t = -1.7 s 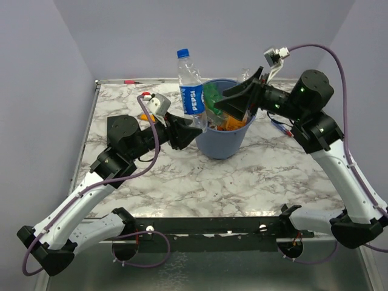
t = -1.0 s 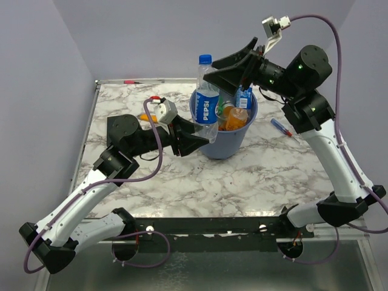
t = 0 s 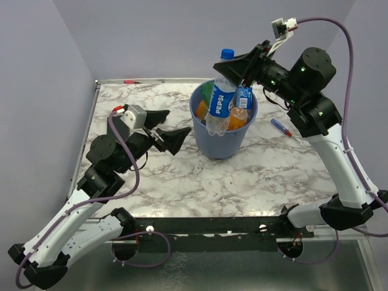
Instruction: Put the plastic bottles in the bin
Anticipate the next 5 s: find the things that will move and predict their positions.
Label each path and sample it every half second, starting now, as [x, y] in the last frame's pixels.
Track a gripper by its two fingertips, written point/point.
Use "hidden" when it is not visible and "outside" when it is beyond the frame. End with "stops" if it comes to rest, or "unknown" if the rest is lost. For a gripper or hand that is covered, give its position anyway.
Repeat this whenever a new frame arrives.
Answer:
Pepsi bottle with blue cap: [222, 94] [229, 92] [223, 75] [212, 90] [210, 97] [206, 102] [192, 105] [163, 121] [145, 133] [145, 138] [143, 142]
robot's left gripper: [170, 111]/[190, 126] [132, 122]/[157, 122] [130, 127]/[156, 127] [131, 128]/[156, 127] [131, 128]/[156, 128] [132, 128]/[157, 128] [135, 127]/[160, 127] [134, 123]/[159, 118] [129, 107]/[149, 100] [145, 118]/[164, 118] [143, 134]/[162, 136]
robot's right gripper: [217, 63]/[222, 60] [233, 60]/[241, 58] [220, 43]/[227, 41] [195, 69]/[201, 65] [193, 75]/[199, 70] [193, 84]/[202, 76] [199, 83]/[210, 72] [203, 95]/[214, 86] [225, 118]/[234, 108] [234, 133]/[242, 122] [232, 135]/[240, 124]

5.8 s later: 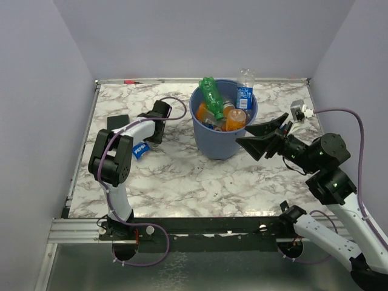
Pepsi bottle with blue cap: [141, 149] [139, 108] [174, 85] [210, 88] [209, 97] [206, 100] [198, 99] [183, 96] [180, 115] [178, 130] [180, 131]
robot's left gripper: [147, 141]/[154, 142] [142, 107]/[143, 107] [171, 52]/[171, 52] [208, 72]/[208, 72] [203, 81]/[203, 80] [199, 85]/[206, 79] [187, 86]/[198, 80] [184, 92]/[196, 87] [181, 92]/[193, 88] [152, 103]/[173, 99] [159, 105]/[181, 102]
robot's right gripper: [237, 137]/[245, 127] [243, 131]/[252, 118] [241, 128]/[251, 115] [241, 127]/[251, 116] [238, 126]/[248, 116] [236, 124]/[247, 116] [236, 124]/[247, 116] [236, 124]/[247, 116] [236, 124]/[247, 115] [245, 120]/[258, 114] [232, 118]/[240, 116]

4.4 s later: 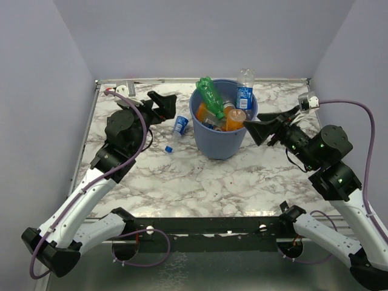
Pepsi bottle with blue cap: [178, 130] [179, 131] [181, 132] [181, 132] [181, 132] [181, 132] [180, 132] [148, 105] [192, 85] [229, 82] [236, 89]
orange juice bottle: [236, 119] [232, 121] [229, 122] stops
robot's left gripper: [154, 100]/[175, 95] [158, 106]/[180, 103] [162, 103]/[184, 101] [154, 109]/[176, 105] [155, 122]/[177, 118] [167, 131]/[187, 132] [170, 140]/[184, 142] [147, 130]/[154, 129] [186, 87]/[192, 86] [237, 104]/[243, 102] [243, 106]/[249, 104]
robot's right gripper: [244, 120]/[257, 114] [231, 119]/[242, 116] [231, 117]/[238, 116] [227, 118]/[233, 116] [225, 106]/[240, 103] [245, 103]/[261, 98] [250, 105]/[266, 100] [250, 105]/[266, 100] [244, 106]/[260, 102] [248, 96]/[267, 96] [232, 81]/[251, 82]

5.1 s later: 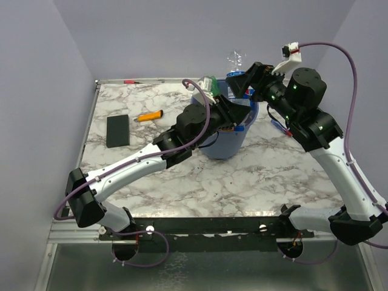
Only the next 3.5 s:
Pepsi bottle with blue cap: [238, 90] [241, 88] [248, 81] [237, 91] [237, 92] [233, 93] stops
robot's left gripper: [243, 109]/[249, 107] [240, 111]/[245, 111] [189, 109]/[209, 108] [143, 129]/[168, 127] [146, 134]/[171, 133] [148, 134]/[173, 133] [142, 133]/[167, 130] [132, 138]/[155, 128]
robot's right gripper: [226, 79]/[246, 80] [224, 85]/[233, 85] [237, 74]/[248, 72] [227, 85]/[239, 82] [225, 88]/[242, 83] [224, 91]/[241, 86] [242, 94]/[265, 89] [273, 123]/[293, 127]

